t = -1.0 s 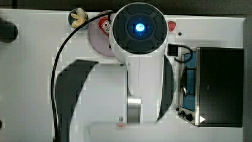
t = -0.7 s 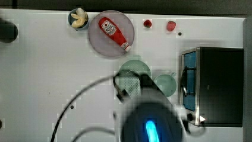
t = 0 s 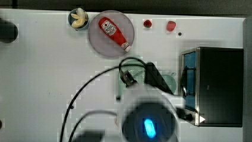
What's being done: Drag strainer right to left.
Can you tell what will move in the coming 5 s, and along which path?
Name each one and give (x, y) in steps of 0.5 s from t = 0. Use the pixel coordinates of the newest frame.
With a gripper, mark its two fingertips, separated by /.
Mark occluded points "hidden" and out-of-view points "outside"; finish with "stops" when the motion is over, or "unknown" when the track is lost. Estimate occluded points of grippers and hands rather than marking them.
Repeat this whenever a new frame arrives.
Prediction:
green oval strainer: (135, 84) (135, 84) (135, 84) (135, 84) (132, 83) (123, 84) (110, 84) (86, 85) (77, 83) (65, 81) (54, 84)
gripper: (144, 104)/(130, 81) (132, 104)/(125, 87) (129, 89)/(127, 72) (128, 91)/(127, 75) (122, 93)/(121, 78) (115, 95)/(114, 80) (99, 94)/(99, 78) (80, 94)/(80, 78) (67, 93)/(67, 77) (57, 89)/(58, 74) (48, 93)/(49, 77)

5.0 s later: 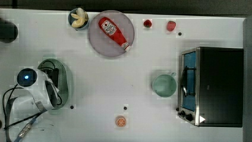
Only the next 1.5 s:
gripper: (49, 93)/(50, 77) (41, 93)/(40, 77) (50, 95)/(47, 79) (70, 67)/(58, 45)

